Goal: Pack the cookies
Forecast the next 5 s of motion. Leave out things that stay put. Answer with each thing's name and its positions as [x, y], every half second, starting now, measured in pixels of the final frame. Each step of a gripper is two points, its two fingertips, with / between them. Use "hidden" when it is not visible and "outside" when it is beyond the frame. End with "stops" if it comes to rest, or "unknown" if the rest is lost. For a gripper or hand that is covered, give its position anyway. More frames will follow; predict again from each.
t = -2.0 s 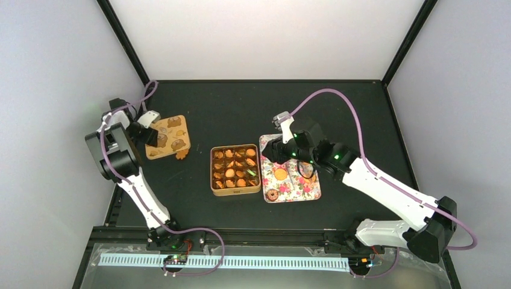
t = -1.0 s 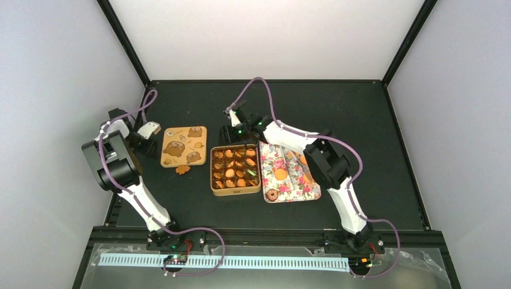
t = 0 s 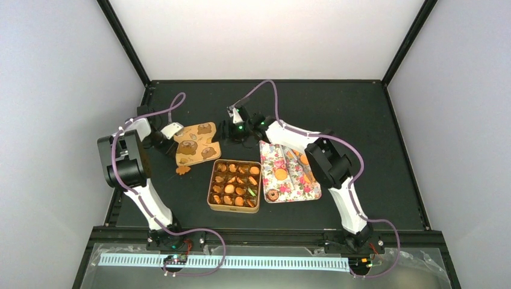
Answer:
yellow tin lid with bear pictures: [197, 144] [204, 143] [211, 141] [210, 140] [210, 140] [209, 139] [210, 138] [212, 136] [212, 133] [215, 127] [233, 156]
left gripper: [172, 156]/[177, 144] [180, 156]/[186, 144] [188, 156]/[194, 144] [188, 157]/[194, 145] [188, 158]/[195, 146] [181, 147]/[187, 136] [184, 144]/[190, 133] [188, 144]/[195, 133] [190, 144]/[196, 134] [184, 140]/[191, 127] [182, 165]/[191, 162]
right gripper: [216, 133]/[213, 142] [221, 133]/[218, 143] [227, 134]/[222, 144] [225, 133]/[226, 142] [221, 131]/[229, 140] [231, 127]/[238, 138] [229, 128]/[239, 139] [224, 130]/[237, 141] [222, 132]/[232, 137] [226, 127]/[235, 131] [246, 156]/[253, 158]

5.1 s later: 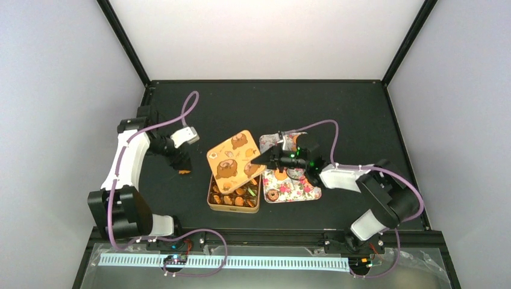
yellow tin lid with bear pictures: [236, 162] [231, 175] [234, 179] [238, 182] [240, 183] stops
left gripper: [182, 171]/[191, 169] [187, 189]/[198, 189] [190, 194]/[199, 193] [193, 192]/[203, 191] [194, 192]/[203, 192] [194, 193]/[204, 193] [198, 191]/[208, 191] [208, 189]/[215, 189] [208, 185]/[216, 186] stops
right gripper: [251, 162]/[257, 164] [246, 173]/[253, 175] [248, 178]/[254, 180] [253, 182]/[259, 183] [258, 185]/[264, 186] [264, 189]/[269, 188] [259, 177]/[263, 179] [258, 188]/[263, 190] [256, 194]/[261, 195] [254, 198]/[259, 199] [254, 199]/[258, 200]

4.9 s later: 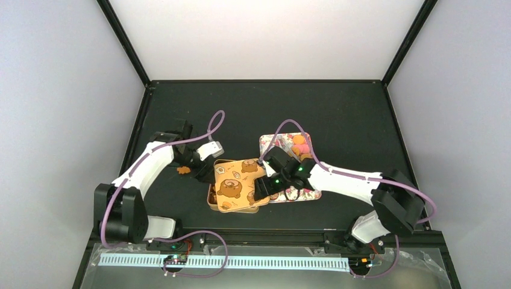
left gripper: [206, 183]/[215, 183] [206, 184]/[215, 184] [206, 184]/[215, 185] [208, 185]/[216, 185] [207, 189]/[215, 189] [204, 194]/[213, 195] [203, 198]/[212, 199] [203, 191]/[212, 191] [206, 187]/[215, 187] stops
right gripper: [254, 199]/[259, 200] [253, 202]/[257, 203] [250, 204]/[255, 206] [246, 205]/[250, 206] [254, 181]/[258, 184] [251, 186]/[255, 188] [247, 181]/[251, 183] [248, 180]/[252, 183] [251, 185]/[255, 187] [251, 188]/[255, 189] [250, 184]/[254, 186]

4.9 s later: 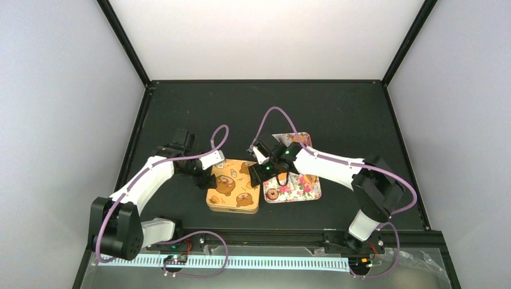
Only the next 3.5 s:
left gripper: [207, 188]/[216, 188] [204, 186]/[212, 185] [200, 183]/[210, 179] [197, 181]/[207, 176] [199, 175]/[207, 167] [204, 165]/[211, 153] [185, 150]/[209, 146] [166, 139]/[204, 143]
right gripper: [251, 185]/[255, 187] [245, 179]/[249, 181] [244, 181]/[249, 183] [246, 176]/[253, 178] [288, 155]/[295, 162] [335, 145]/[358, 159] [340, 146]/[378, 155] [334, 143]/[373, 147]

